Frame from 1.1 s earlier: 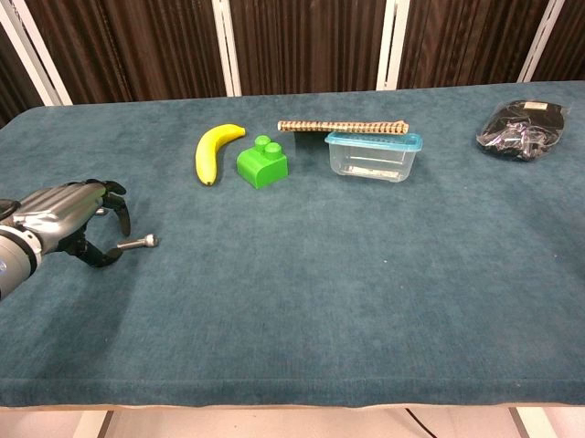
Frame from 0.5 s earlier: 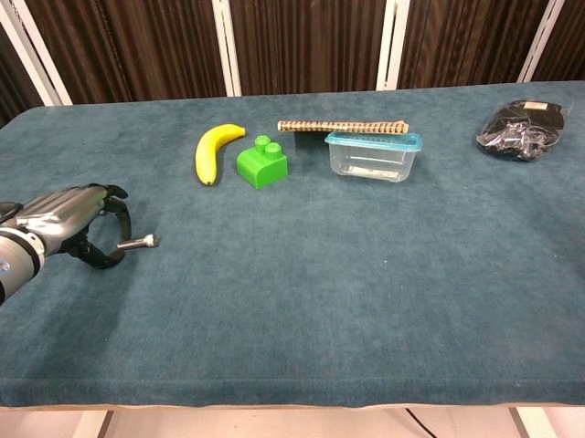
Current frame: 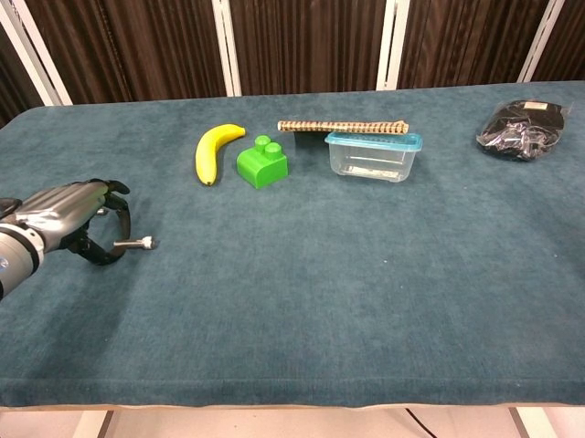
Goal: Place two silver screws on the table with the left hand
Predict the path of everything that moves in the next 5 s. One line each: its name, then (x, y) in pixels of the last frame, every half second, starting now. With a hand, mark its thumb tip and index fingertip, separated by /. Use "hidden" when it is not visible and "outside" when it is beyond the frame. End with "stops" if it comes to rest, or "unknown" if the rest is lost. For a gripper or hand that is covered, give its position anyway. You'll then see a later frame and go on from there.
silver screw: (135, 244) (134, 234) (144, 235) (150, 233) stops
left robot hand: (122, 248)/(125, 239) (122, 235)/(123, 225) (134, 234)/(137, 224) (148, 233)/(154, 220) (129, 197)/(140, 173) (80, 201)/(86, 183) (104, 219)/(108, 205) (101, 219)/(101, 210) (101, 215)/(100, 205) (101, 203)/(98, 195) (90, 201)/(87, 192)

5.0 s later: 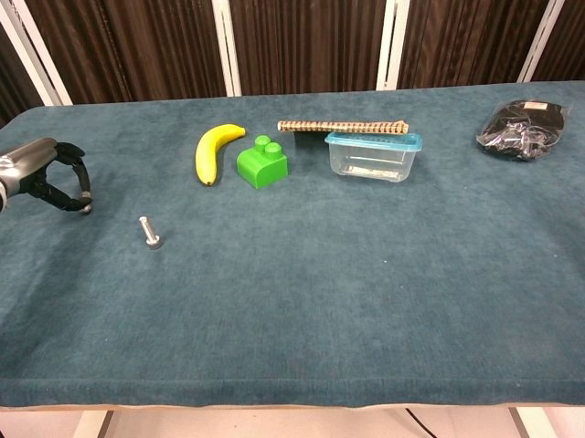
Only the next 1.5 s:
left robot hand: (90, 201)/(87, 192) (84, 195)/(79, 187) (79, 199)/(82, 183) (63, 190)/(75, 120)

